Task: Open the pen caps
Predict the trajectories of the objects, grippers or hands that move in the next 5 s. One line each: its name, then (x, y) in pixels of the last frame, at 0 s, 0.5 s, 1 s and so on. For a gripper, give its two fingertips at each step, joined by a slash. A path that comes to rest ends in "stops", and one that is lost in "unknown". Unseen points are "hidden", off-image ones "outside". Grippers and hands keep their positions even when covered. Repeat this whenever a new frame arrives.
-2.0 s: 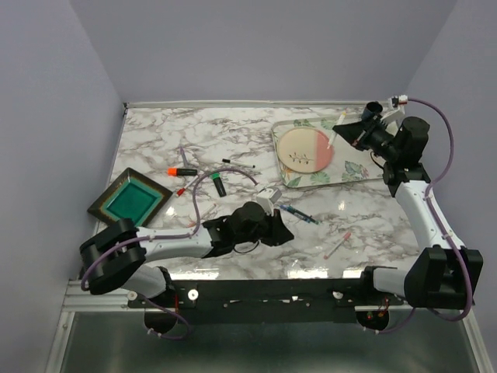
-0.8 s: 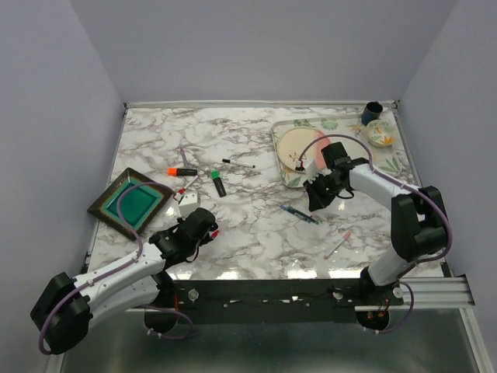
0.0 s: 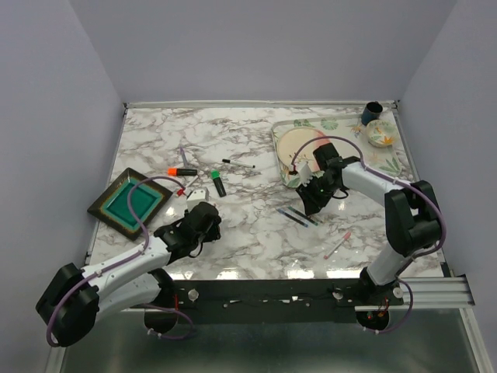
white pen with pink tip: (337, 245) (337, 245) (337, 245) hidden hidden (328, 192) (330, 184) (329, 182) (328, 183) (320, 191) (339, 171)
pink pen cap: (346, 235) hidden hidden hidden hidden (331, 201) (326, 197) hidden hidden (314, 205) hidden
robot's left gripper: (207, 228)/(219, 227) (207, 216)/(229, 215) (206, 215)/(228, 213) (214, 219)/(234, 218) (243, 220)/(257, 222) (271, 202)/(282, 208) (311, 198)/(323, 201) (324, 196)/(333, 197) (328, 203)/(329, 203) (322, 213)/(323, 213) (304, 240)/(305, 240)
robot's right gripper: (306, 214)/(310, 208) (319, 233)/(317, 219) (340, 258)/(332, 245) (336, 255)/(334, 252) (321, 228)/(321, 228) (326, 172)/(326, 172) (333, 174)/(333, 174) (330, 175)/(330, 175) (330, 176)/(330, 176) (326, 183)/(326, 183) (349, 153)/(349, 153)

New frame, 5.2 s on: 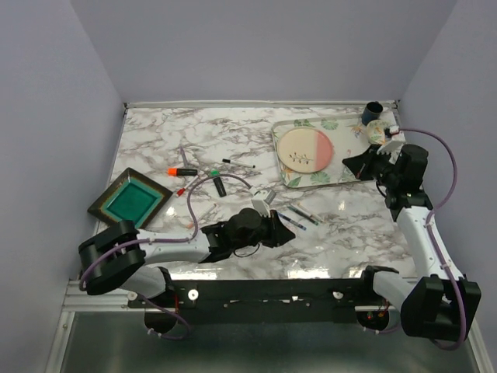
white pen with pink tip: (348, 161) (333, 196) (322, 211) stops
white pen with peach tip: (203, 216) (203, 216) (203, 216) (203, 216) hidden (203, 216) (203, 216) (203, 217) (211, 214) (252, 202) (290, 200)
peach pen cap: (192, 225) (192, 225) (192, 225) (192, 225) hidden (192, 225) (193, 226) (198, 228) (211, 226) (252, 213) (288, 212)
robot's left gripper: (293, 235)/(294, 235) (244, 230)/(246, 230) (231, 238)/(233, 238) (226, 233)/(234, 234) (198, 211)/(213, 209) (207, 204)/(215, 205) (202, 211)/(210, 212) (205, 212)/(206, 212) (202, 207)/(203, 207) (262, 194)/(262, 194) (293, 191)/(293, 191)
robot's right gripper: (346, 160)/(346, 160) (330, 189)/(330, 189) (317, 208)/(318, 207) (316, 209)/(320, 203) (313, 200)/(316, 193) (310, 208)/(311, 199) (309, 208)/(311, 198) (309, 209)/(310, 199) (306, 214)/(306, 204) (292, 197)/(294, 185) (290, 182)/(296, 178)

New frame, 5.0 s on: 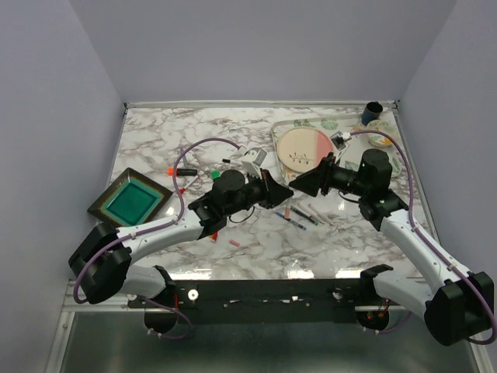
white pen with peach tip: (290, 200) (297, 197) (306, 190) (308, 187) (309, 185) (316, 141) (324, 163) (332, 203) (328, 212) stops
peach pen cap: (287, 212) (294, 210) (303, 204) (304, 200) hidden hidden hidden hidden hidden hidden hidden
robot's left gripper: (292, 191)/(293, 191) (300, 188)/(300, 188) (291, 192)/(304, 196) (295, 200)/(305, 204) (313, 201)/(313, 201) (304, 218)/(304, 218) (277, 219)/(277, 219) (222, 218)/(222, 218) (207, 222)/(207, 222) (204, 224)/(204, 224) (208, 222)/(208, 222)
robot's right gripper: (290, 182)/(296, 178) (290, 179)/(294, 178) (300, 172)/(300, 172) (303, 171)/(303, 171) (304, 170)/(304, 170) (317, 113)/(317, 113) (315, 153)/(315, 153) (322, 198)/(322, 197) (323, 206)/(323, 206) (319, 209)/(319, 208) (317, 211)/(320, 208)

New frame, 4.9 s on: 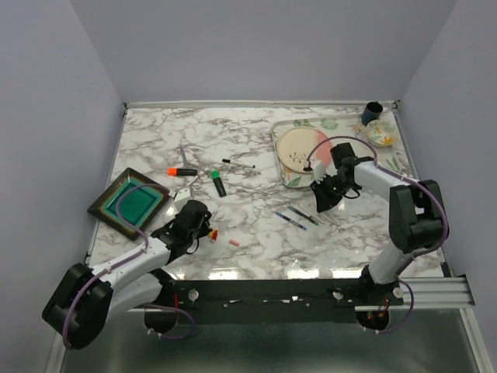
black highlighter with green tip: (218, 183) (218, 183) (218, 183) (218, 183) (218, 183) (218, 183) (221, 191) (243, 197) (262, 200) (273, 197) (272, 201)
green highlighter cap: (215, 175) (215, 175) (215, 175) hidden hidden hidden (220, 183) (240, 186) (257, 189) (267, 187) (265, 193)
robot's left gripper: (207, 223)/(207, 223) (210, 222)/(213, 221) (205, 223)/(221, 217) (207, 195)/(226, 188) (209, 179)/(225, 174) (211, 174)/(219, 171) (215, 178)/(220, 177) (237, 179)/(241, 177) (255, 183)/(258, 181) (263, 180)/(267, 178) (250, 186)/(261, 180)
robot's right gripper: (318, 210)/(320, 208) (316, 211)/(320, 206) (316, 205)/(321, 198) (314, 197)/(319, 188) (313, 198)/(318, 189) (313, 198)/(317, 189) (311, 200)/(314, 191) (281, 212)/(282, 201) (267, 204)/(273, 194) (269, 199)/(270, 198) (271, 205)/(271, 205)

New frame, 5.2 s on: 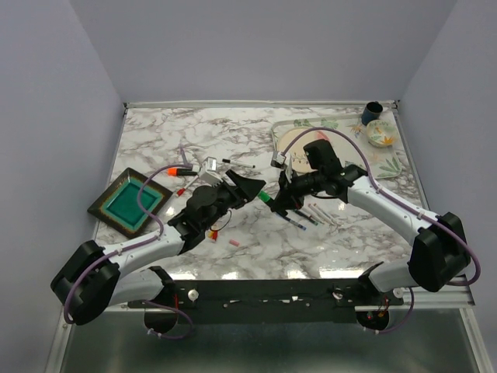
black highlighter with green tip: (272, 204) (275, 204) (274, 204) (283, 204) (305, 203) (324, 205) (333, 208) (333, 213) stops
green highlighter cap: (263, 197) hidden hidden hidden hidden hidden hidden hidden hidden (210, 223) (210, 223)
robot's left gripper: (254, 187)/(265, 181) (266, 192)/(274, 188) (251, 186)/(254, 184) (208, 183)/(211, 179) (206, 210)/(211, 208) (203, 219)/(208, 218) (205, 223)/(210, 222) (206, 224)/(211, 222) (207, 224)/(213, 222) (203, 222)/(216, 218) (202, 187)/(223, 181)
robot's right gripper: (272, 207)/(272, 207) (272, 205)/(272, 205) (263, 200)/(263, 200) (279, 206)/(279, 206) (303, 206)/(303, 206) (325, 206)/(325, 206) (332, 209)/(333, 208) (330, 215)/(333, 213) (329, 214)/(335, 209) (329, 208)/(335, 202) (327, 199)/(332, 192)

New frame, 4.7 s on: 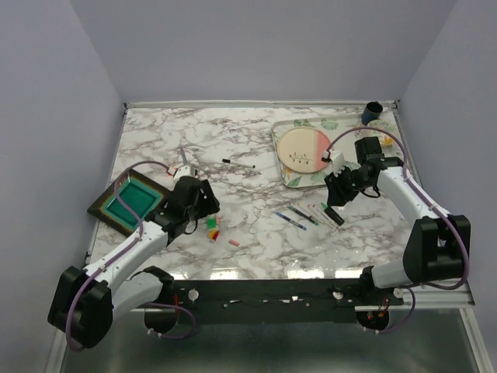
white marker with red cap: hidden hidden (187, 186) (187, 186) (190, 187) (203, 186) (259, 199) (292, 206) (304, 201) (305, 199) (306, 197)
robot's left gripper: (199, 207)/(217, 201) (206, 179)/(227, 172) (192, 177)/(206, 175) (183, 182)/(194, 180) (190, 185)/(192, 185) (204, 187)/(204, 187) (260, 194)/(260, 194) (295, 204)/(295, 204) (307, 198)/(307, 198) (297, 199)/(312, 205) (303, 210)/(310, 213)
robot's right gripper: (328, 204)/(334, 197) (326, 198)/(332, 190) (325, 198)/(330, 190) (324, 198)/(330, 190) (324, 198)/(330, 190) (322, 198)/(326, 190) (311, 211)/(312, 198) (303, 192)/(309, 189) (301, 188)/(303, 188) stops

